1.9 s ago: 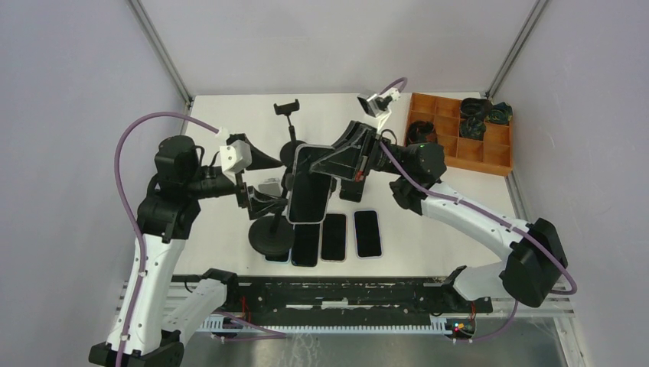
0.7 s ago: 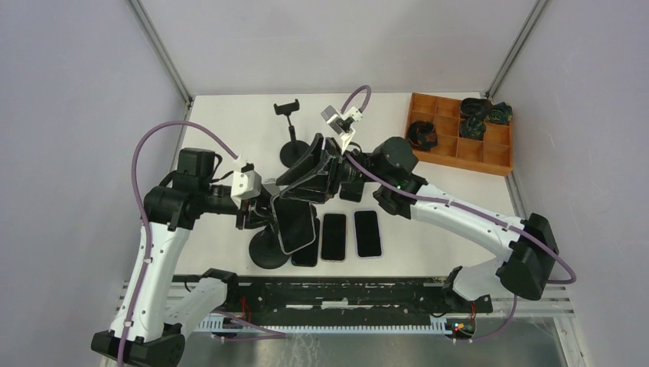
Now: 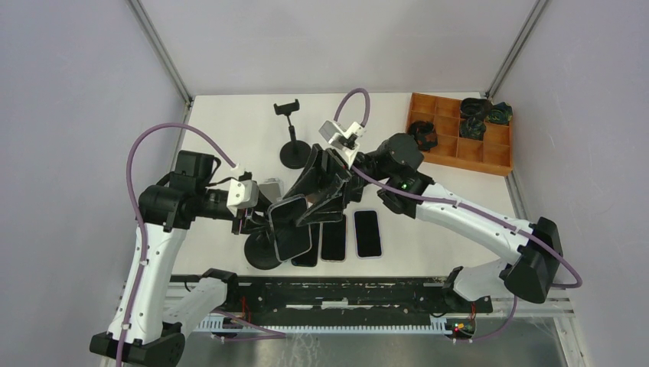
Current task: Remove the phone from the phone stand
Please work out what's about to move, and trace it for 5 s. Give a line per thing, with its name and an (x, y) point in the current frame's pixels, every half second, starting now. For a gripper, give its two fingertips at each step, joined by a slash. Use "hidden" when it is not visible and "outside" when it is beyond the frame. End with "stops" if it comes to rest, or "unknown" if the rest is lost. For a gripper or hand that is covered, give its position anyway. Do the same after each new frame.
black phone with light rim: (290, 228) (290, 229) (289, 231) (288, 228) (295, 202) (326, 181) (380, 215) (396, 229) stops
robot's right gripper: (296, 221)/(283, 200) (285, 224)/(281, 217) (279, 222)/(276, 219) (276, 218)/(273, 215) (287, 188)/(285, 183) (319, 131)/(319, 127) (378, 190)/(381, 189) (386, 217)/(388, 217) (391, 212)/(405, 211) (371, 171)/(387, 163) (311, 215)/(306, 184)

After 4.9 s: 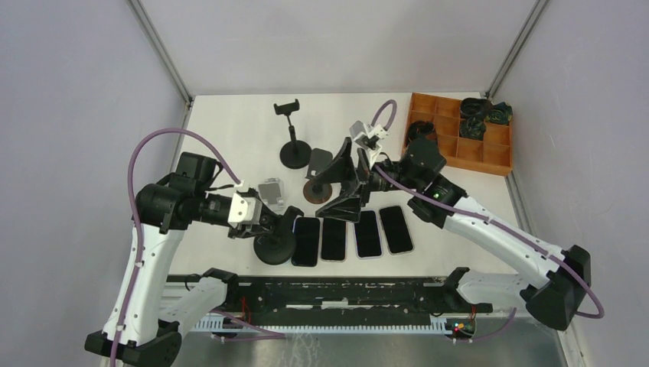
black round-base phone stand: (277, 236) (277, 236) (277, 236) (277, 236) (284, 227) (314, 177) (355, 126) (372, 120) (375, 124) (378, 125) (380, 126)
robot's left gripper: (281, 219)/(279, 232) (281, 220)/(279, 232) (281, 219)/(279, 232) (280, 219)/(279, 232) (282, 198)/(279, 237) (265, 150)/(275, 189) (258, 141)/(276, 170) (256, 144)/(275, 170) (255, 151)/(275, 176) (255, 151)/(276, 175) (247, 151)/(271, 172)
robot's right gripper: (316, 211)/(312, 182) (295, 233)/(286, 206) (287, 224)/(283, 210) (286, 226)/(283, 214) (286, 211)/(285, 205) (329, 131)/(330, 128) (378, 78)/(382, 77) (382, 91)/(386, 91) (388, 95)/(393, 95) (382, 101)/(405, 98) (409, 102)/(439, 102)

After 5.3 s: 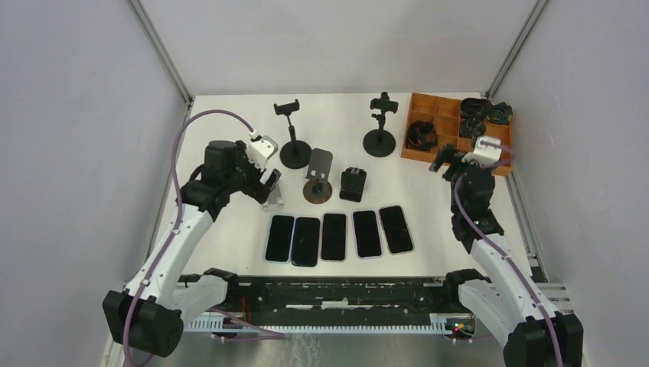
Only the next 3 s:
robot's left gripper: (251, 167)/(274, 185) (240, 166)/(266, 174) (242, 159)/(267, 165) (235, 158)/(261, 161) stops
robot's right gripper: (441, 149)/(472, 157) (466, 197)/(493, 214) (469, 189)/(495, 206) (461, 188)/(490, 201) (442, 175)/(473, 180) stops

